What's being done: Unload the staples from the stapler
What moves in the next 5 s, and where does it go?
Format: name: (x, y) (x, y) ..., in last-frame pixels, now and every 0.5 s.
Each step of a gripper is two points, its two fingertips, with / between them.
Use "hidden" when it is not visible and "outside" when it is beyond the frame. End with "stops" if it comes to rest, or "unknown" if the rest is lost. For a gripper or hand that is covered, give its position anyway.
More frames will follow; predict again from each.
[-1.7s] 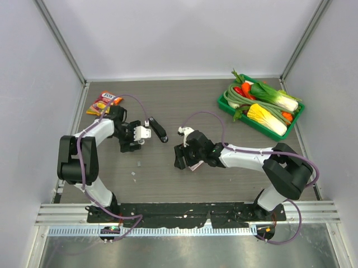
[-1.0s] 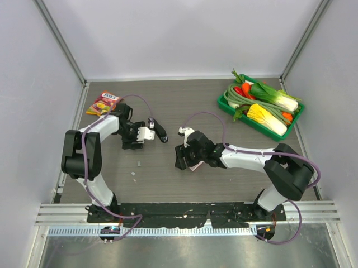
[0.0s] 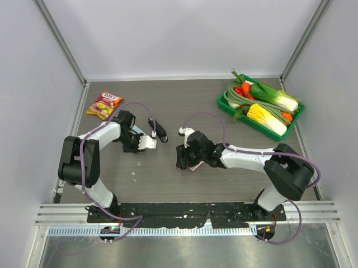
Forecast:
robot's left gripper: (137, 149)/(136, 153) (137, 151)/(137, 153) (136, 135)/(136, 145) (133, 142)/(130, 151) (134, 149)/(129, 157) (134, 149)/(129, 156) (134, 148)/(129, 154) (134, 150)/(130, 154) (134, 151)/(132, 153) (157, 125)/(157, 128) (168, 115)/(169, 118)
robot's right gripper: (177, 165)/(185, 161) (178, 165)/(186, 161) (177, 164)/(186, 160) (178, 165)/(187, 160) (177, 163)/(186, 158) (178, 163)/(186, 158) (178, 164)/(186, 159) (179, 163)/(186, 158) (179, 162)/(186, 158) (182, 154)/(190, 151) (183, 146)/(191, 141)

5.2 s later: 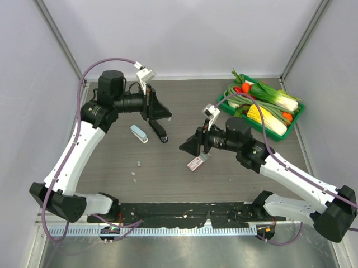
small silver staple strip: (169, 118) (166, 138) (163, 155) (163, 155) (163, 155) (163, 155) (163, 155) (163, 155) hidden hidden hidden
robot's left gripper: (170, 112)/(172, 114) (171, 110)/(172, 111) (157, 126)/(161, 128) (140, 127)/(147, 131) (133, 130)/(141, 137) (154, 141)/(161, 148) (160, 145)/(169, 150) (158, 142)/(165, 152) (155, 152)/(145, 164) (166, 152)/(155, 160) (169, 152)/(158, 158)
robot's right gripper: (180, 147)/(187, 140) (174, 131)/(179, 123) (183, 141)/(192, 136) (168, 160)/(180, 153) (166, 152)/(179, 146) (197, 127)/(212, 127) (197, 133)/(212, 131) (196, 135)/(211, 133) (196, 134)/(209, 132) (194, 134)/(207, 132) (197, 132)/(211, 129)

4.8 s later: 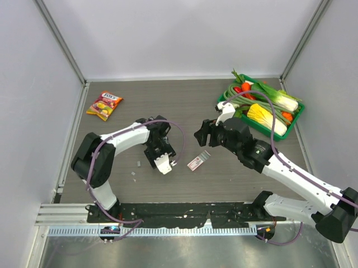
robot's left gripper: (168, 153)/(156, 160) (168, 152)/(160, 157) (167, 153)/(160, 157) (165, 155)/(161, 156) (167, 155)/(166, 156) (179, 137)/(178, 138) (171, 131)/(171, 132) (175, 124)/(174, 124) (176, 128)/(175, 128) (177, 129)/(176, 130) (178, 130)/(178, 130)
robot's right gripper: (195, 134)/(209, 131) (199, 133)/(213, 130) (201, 133)/(215, 130) (202, 132)/(216, 129) (203, 131)/(217, 128) (204, 130)/(219, 127) (194, 127)/(206, 125) (184, 129)/(189, 129) (183, 132)/(185, 131) (182, 129)/(182, 128) (181, 129)/(180, 128)

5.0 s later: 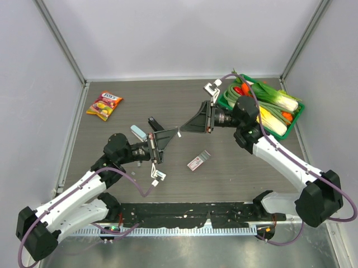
small silver staple strip: (179, 133) (179, 133) (179, 133) (179, 133) (188, 128) (204, 123) hidden hidden hidden hidden hidden
robot's left gripper: (178, 130)/(178, 130) (178, 130)/(178, 130) (178, 130)/(178, 130) (178, 129)/(178, 130) (168, 124)/(170, 129) (176, 125)/(177, 147) (176, 138)/(186, 154) (183, 150)/(193, 166) (189, 148)/(200, 162) (193, 153)/(204, 167) (198, 155)/(201, 164)
robot's right gripper: (181, 129)/(180, 128) (179, 134)/(179, 134) (176, 136)/(176, 136) (176, 136)/(176, 136) (186, 135)/(187, 134) (202, 128)/(205, 128) (220, 117)/(223, 117) (227, 115)/(230, 115) stops

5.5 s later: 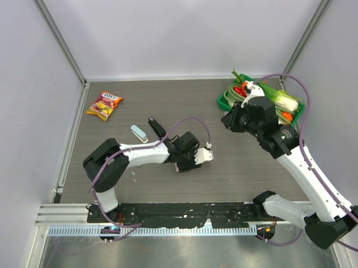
small silver staple strip: (225, 114) (222, 122) hidden hidden hidden hidden hidden hidden hidden hidden (190, 166)
robot's left gripper: (188, 162)/(189, 170) (179, 157)/(183, 174) (168, 127)/(177, 143) (138, 133)/(151, 144) stops
robot's right gripper: (223, 120)/(226, 120) (216, 137)/(219, 137) (199, 155)/(202, 155) (189, 166)/(192, 166) (188, 170)/(190, 169) (187, 169)/(189, 168) (189, 171)/(191, 170) (188, 171)/(191, 170) (187, 169)/(191, 168) (187, 170)/(194, 168) (186, 166)/(192, 164)

